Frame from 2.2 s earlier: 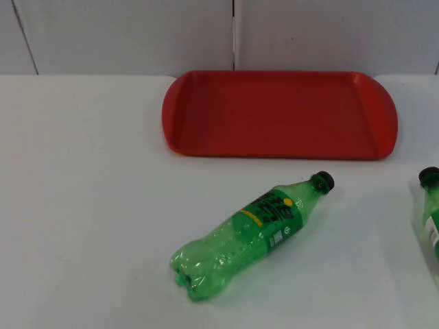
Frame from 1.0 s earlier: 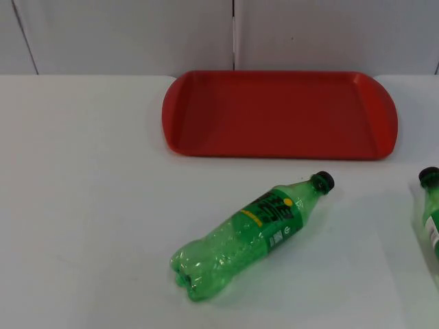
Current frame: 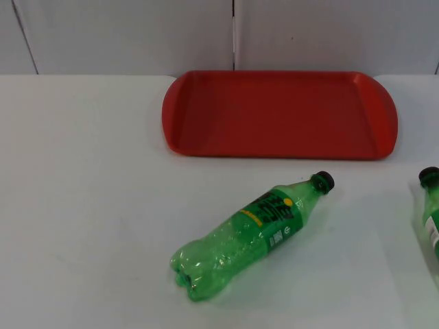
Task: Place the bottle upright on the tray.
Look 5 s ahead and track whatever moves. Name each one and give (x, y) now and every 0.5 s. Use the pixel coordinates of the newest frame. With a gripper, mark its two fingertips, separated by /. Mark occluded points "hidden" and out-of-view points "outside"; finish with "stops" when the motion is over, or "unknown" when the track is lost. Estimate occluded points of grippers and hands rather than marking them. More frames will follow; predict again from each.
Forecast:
robot's left gripper: outside outside outside (77, 40)/(138, 60) (171, 91)/(227, 124) (233, 147)/(289, 187) (271, 183)/(326, 226) (283, 195)/(335, 235) (263, 209)/(309, 250) (266, 211)/(310, 252) (265, 222)/(305, 260)

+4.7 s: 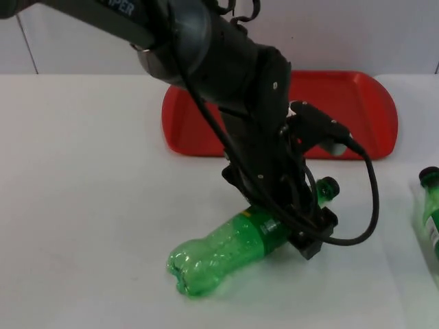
green plastic bottle: (247, 239) (249, 240) (251, 229) (258, 153) (237, 69) (216, 3) (189, 6) (176, 11) (192, 20) (220, 33) (234, 50)
robot's left gripper: (267, 210)/(311, 251) (271, 228)/(298, 254) (267, 235)/(290, 257) (298, 118)/(327, 138) outside outside outside outside outside outside/(242, 0) (237, 16)/(259, 23)

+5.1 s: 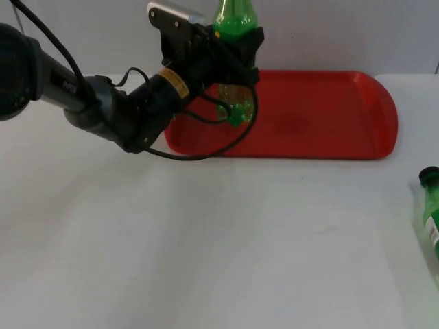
green plastic bottle: (236, 53) (236, 58) (236, 62) (236, 66) (235, 66) (224, 68) stops
robot's left gripper: (237, 23)/(259, 30) (236, 37)/(258, 44) (231, 37)/(264, 47) (235, 33)/(268, 46) (216, 46)/(245, 61) (200, 61)/(224, 76) (199, 53)/(219, 72) (180, 60)/(192, 80) outside outside outside

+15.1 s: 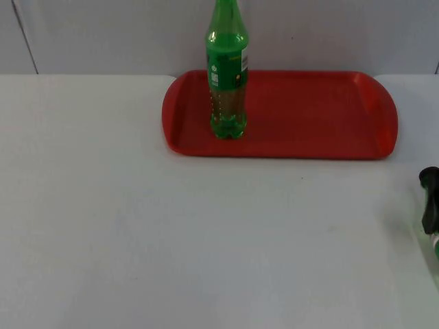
green plastic bottle: (436, 221) (436, 221) hidden hidden hidden hidden hidden (425, 7) (391, 17) (358, 25) (343, 26)
robot's right gripper: outside (430, 241)/outside outside outside outside outside outside outside outside outside outside

